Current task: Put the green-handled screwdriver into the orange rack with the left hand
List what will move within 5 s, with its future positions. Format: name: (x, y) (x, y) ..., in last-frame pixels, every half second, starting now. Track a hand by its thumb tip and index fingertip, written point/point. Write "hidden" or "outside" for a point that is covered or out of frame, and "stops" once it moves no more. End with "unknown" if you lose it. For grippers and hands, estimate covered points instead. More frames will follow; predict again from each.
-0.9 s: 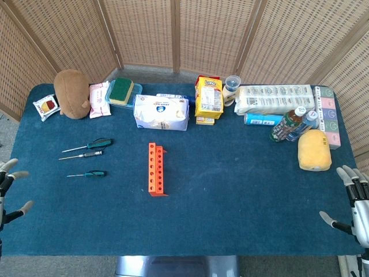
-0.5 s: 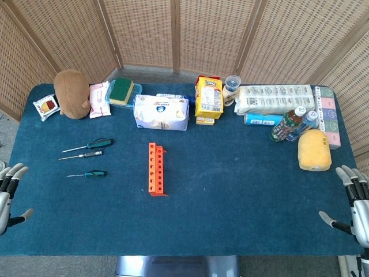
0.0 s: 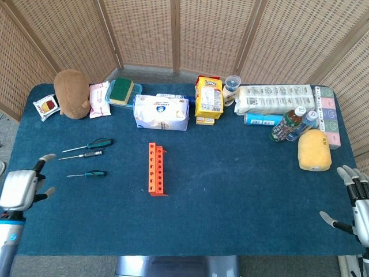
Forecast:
small green-handled screwdriver: (88, 174) (88, 174) (88, 174) (88, 174) (88, 174) (87, 173) (87, 168) (96, 171) (100, 178) (122, 189) (131, 186)
left robot hand: (54, 189)/(55, 156) (80, 185)/(84, 167) (89, 181)/(94, 167) (95, 179)/(100, 168) (96, 178)/(101, 169) (95, 177)/(101, 170) (93, 175)/(99, 166) (100, 178)/(106, 168) (103, 183)/(107, 173) (124, 194)/(128, 184) (133, 191)/(137, 180)
right robot hand: (320, 212)/(337, 168) (322, 212)/(341, 168) (324, 211)/(343, 168) (326, 211)/(346, 167) (327, 211)/(348, 167) (327, 211)/(349, 167) (324, 212)/(344, 167) (321, 212)/(337, 168) (317, 212)/(332, 168) stops

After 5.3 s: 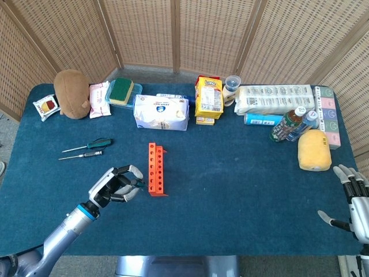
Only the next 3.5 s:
small green-handled screwdriver: (136, 184) (142, 185) (143, 184) (144, 184) (146, 183) (148, 184) (149, 185) (151, 186)
left robot hand: (138, 189)/(142, 178) (144, 189)/(147, 179) (144, 188)/(147, 179) (145, 188)/(149, 178) (147, 187)/(150, 177) (149, 188)/(153, 178) (150, 189)/(154, 179) (150, 190)/(156, 176)
right robot hand: (318, 211)/(334, 167) (320, 211)/(337, 167) (321, 210)/(338, 167) (321, 211)/(338, 167) (321, 211)/(339, 167) stops

